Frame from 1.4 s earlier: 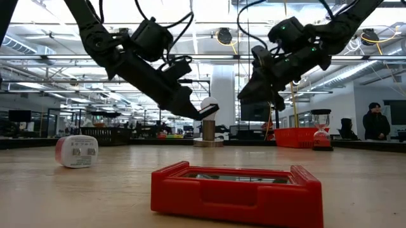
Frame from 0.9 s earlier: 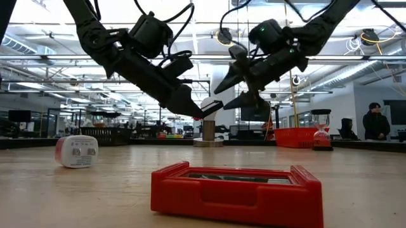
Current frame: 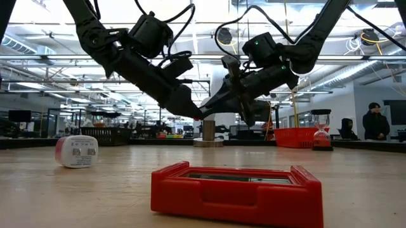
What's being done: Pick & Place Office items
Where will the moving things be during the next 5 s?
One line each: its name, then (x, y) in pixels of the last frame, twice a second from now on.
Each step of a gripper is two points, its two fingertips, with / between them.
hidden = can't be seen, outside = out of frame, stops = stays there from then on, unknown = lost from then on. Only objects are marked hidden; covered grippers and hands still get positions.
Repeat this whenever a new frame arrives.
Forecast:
robot's left gripper: (199, 113)/(204, 117) (188, 105)/(194, 107) (192, 105)/(195, 106) (192, 107)/(193, 108) (192, 107)/(194, 107) (195, 102)/(196, 102) (187, 105)/(188, 103) (188, 94)/(188, 94) (156, 104)/(143, 97) (93, 133)/(37, 136) (88, 162)/(56, 169)
robot's right gripper: (208, 107)/(209, 110) (234, 87)/(235, 90) (296, 105)/(298, 107) (297, 122)/(300, 124) (296, 125)/(303, 127) (299, 109)/(307, 111) (271, 83)/(271, 83) (259, 69)/(259, 69) (257, 53)/(257, 53) (260, 42)/(260, 42) (260, 38)/(260, 38)

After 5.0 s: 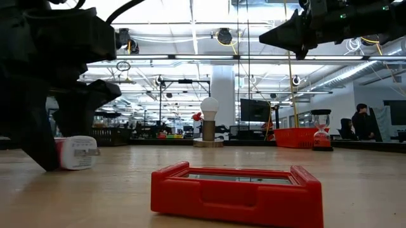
red and white plug charger: (74, 153) (148, 151) (223, 150) (268, 149) (268, 149) (268, 149) (268, 149) (268, 149) (268, 150) (265, 150) (262, 150)
robot's left gripper: (88, 162)/(56, 169) (220, 111)/(223, 107) (258, 153)/(264, 153) (239, 127)/(245, 129) (215, 96)/(216, 93) (190, 78)/(190, 78) (165, 99)/(165, 99) (162, 113)/(162, 112) stops
robot's right gripper: (260, 38)/(260, 38) (259, 41)/(259, 41) (259, 42)/(259, 42) (259, 47)/(259, 47) (259, 43)/(259, 43) (260, 48)/(260, 48) (262, 63)/(262, 63) (278, 94)/(279, 106) (276, 139)/(280, 142) (267, 145)/(270, 146) (266, 152)/(272, 153)

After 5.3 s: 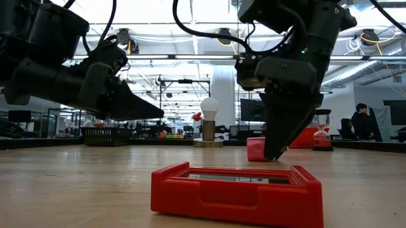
robot's left gripper: (163, 113)/(163, 113) (162, 116)/(162, 116) (161, 116)/(161, 116) (161, 116)/(161, 115) (160, 117)/(160, 117) (160, 117)/(160, 117) (161, 117)/(160, 117) (160, 117)/(160, 117) (161, 117)/(161, 116) (167, 108)/(167, 108) (167, 102)/(167, 101)
robot's right gripper: (271, 157)/(275, 157) (331, 97)/(332, 107) outside outside outside outside outside outside (338, 74)/(338, 74) (281, 63)/(281, 63) (267, 43)/(267, 43)

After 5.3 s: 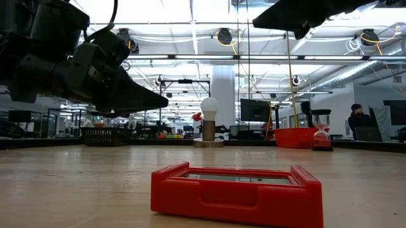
hourglass with red sand: (322, 130) (322, 130) (322, 130) (322, 130) (323, 130) (303, 120) (251, 109) (198, 115) (190, 127) stops
robot's left gripper: (166, 101)/(166, 101) (166, 102)/(166, 101) (165, 103)/(165, 103) (165, 103)/(165, 103) (165, 103)/(165, 103) (159, 103)/(159, 103) (138, 85)/(138, 85) (138, 85)/(138, 85) (136, 83)/(136, 82) (136, 83)/(136, 82) (150, 66)/(150, 64)
robot's right gripper: (254, 24)/(254, 24) (250, 36)/(250, 36) (317, 73)/(319, 74) (324, 104)/(341, 102) (314, 121)/(330, 120) (313, 125)/(321, 125) (249, 105)/(256, 110) (185, 109)/(192, 113) (183, 119)/(192, 124) (182, 92)/(194, 99) (220, 61)/(223, 66)

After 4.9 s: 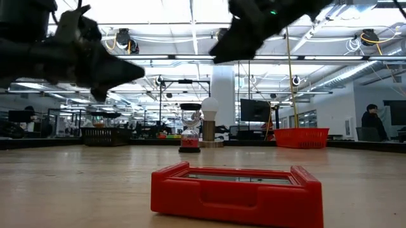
hourglass with red sand: (190, 128) (190, 128) (190, 128) (190, 128) (190, 128) (190, 128) (165, 121) (134, 112) (115, 110) (113, 118) (111, 126)
robot's left gripper: (143, 72)/(143, 71) (174, 47)/(174, 45) (174, 59)/(175, 57) (190, 80)/(204, 70) (190, 104)/(207, 97) (188, 120)/(202, 118) (181, 109)/(190, 108) (129, 85)/(138, 86) (112, 99)/(122, 102) (108, 114)/(119, 117) (108, 117)/(123, 119)
robot's right gripper: (210, 54)/(213, 62) (258, 86)/(258, 87) (264, 81)/(264, 81) (263, 73)/(263, 73) (263, 73)/(263, 73) (263, 74)/(263, 74) (263, 75)/(263, 75) (264, 80)/(264, 80) stops

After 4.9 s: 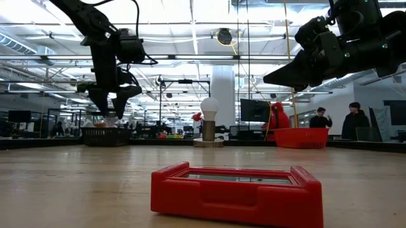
robot's left gripper: (109, 117)/(121, 119) (107, 114)/(123, 118) (111, 109)/(124, 112) (115, 96)/(126, 99) (160, 77)/(160, 77) (157, 63)/(156, 63) (164, 76)/(163, 76) (161, 97)/(160, 96) (158, 101)/(157, 100) (161, 102)/(161, 102) (162, 102)/(162, 102)
robot's right gripper: (264, 79)/(264, 79) (264, 79)/(264, 79) (264, 79)/(264, 79) (264, 79)/(264, 79) (265, 81)/(265, 81) (253, 60)/(253, 61) (253, 43)/(253, 45) (275, 62)/(276, 92) (280, 150)/(270, 157) (278, 169)/(266, 168) (275, 207)/(270, 196)

